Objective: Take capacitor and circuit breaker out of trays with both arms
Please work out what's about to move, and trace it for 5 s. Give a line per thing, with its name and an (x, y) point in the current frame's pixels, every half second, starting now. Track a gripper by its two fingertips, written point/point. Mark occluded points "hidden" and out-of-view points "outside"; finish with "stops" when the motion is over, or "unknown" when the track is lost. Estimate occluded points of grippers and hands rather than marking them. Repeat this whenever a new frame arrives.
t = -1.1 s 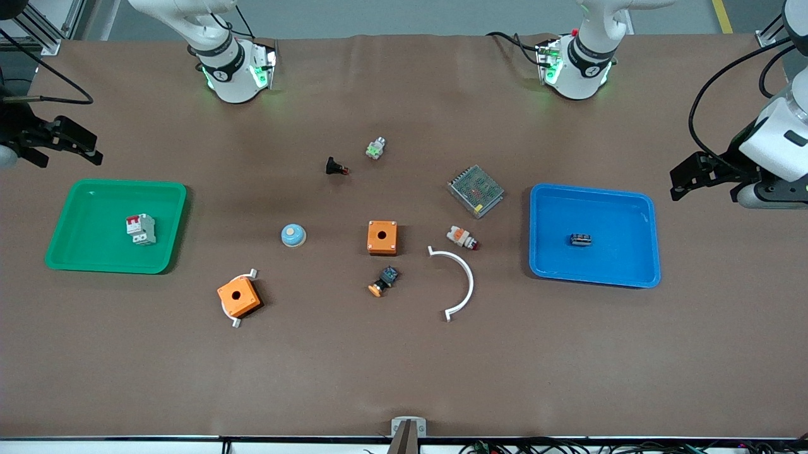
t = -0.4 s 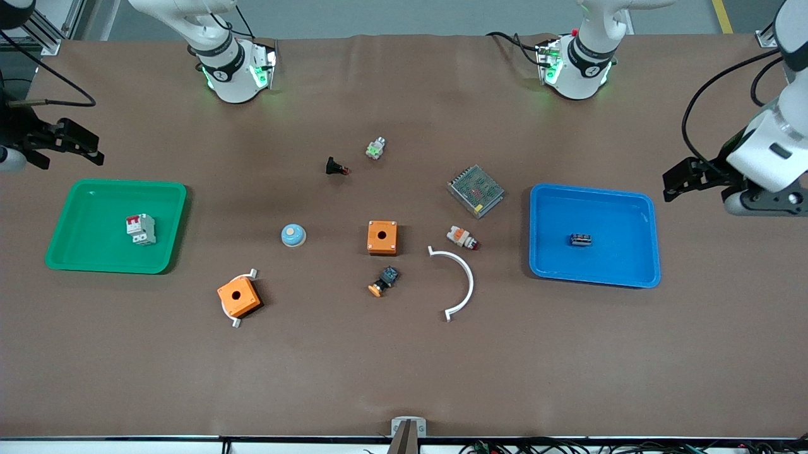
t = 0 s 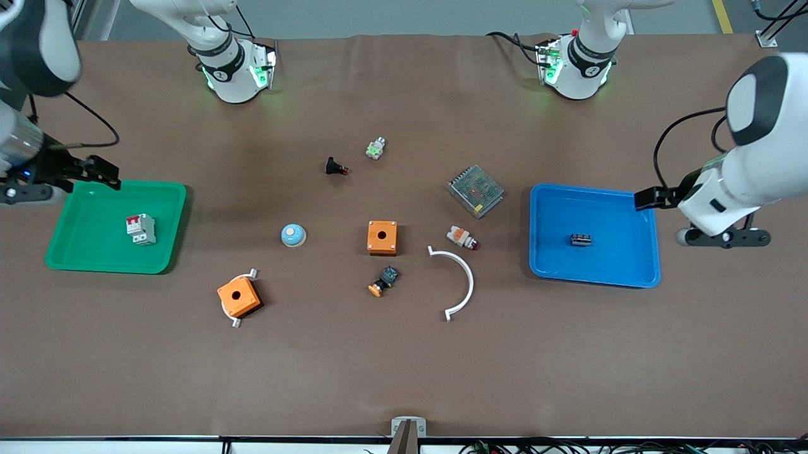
white and red circuit breaker: (141, 228) (141, 228) (141, 228) (141, 228) (141, 229) (141, 233) (148, 236) (221, 227) (277, 234) (309, 245) (321, 250)
small black capacitor: (581, 240) (581, 240) (581, 240) (579, 237) (579, 238) (563, 248) (493, 261) (442, 268) (427, 276) (422, 271) (422, 269)
robot's left gripper: (638, 207)/(683, 208) (598, 225)/(635, 227) (567, 232)/(600, 235) (564, 233)/(596, 238) (570, 234)/(587, 237) (565, 254)/(584, 254) (489, 264)/(507, 260) (429, 274)/(445, 268) (423, 284)/(439, 278) (419, 293)/(443, 283) (479, 301)/(506, 289)
robot's right gripper: (74, 189)/(118, 186) (109, 207)/(145, 205) (121, 222)/(156, 218) (116, 228)/(148, 225) (132, 235)/(148, 232) (129, 236)/(143, 233) (134, 241)/(150, 236) (218, 231)/(235, 231) (265, 239)/(280, 240) (302, 246)/(317, 249) (314, 253)/(328, 256)

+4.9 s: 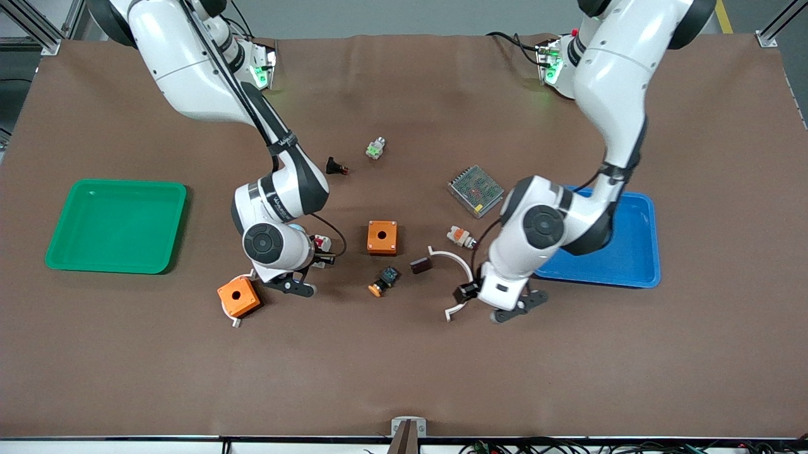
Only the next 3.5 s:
small black capacitor: (420, 265) (426, 280) (421, 269) stops
robot's left gripper: (461, 301)/(488, 289) (546, 294)/(578, 283) (618, 270)/(661, 266) (650, 224)/(697, 223) (668, 209)/(717, 206) (705, 199)/(758, 195) (695, 188)/(748, 187) unknown
robot's right gripper: (312, 253)/(325, 256) (313, 253)/(333, 258) (280, 250)/(316, 257) (179, 215)/(222, 221) (86, 175)/(134, 180) (68, 149)/(117, 150) (50, 142)/(101, 143) unknown

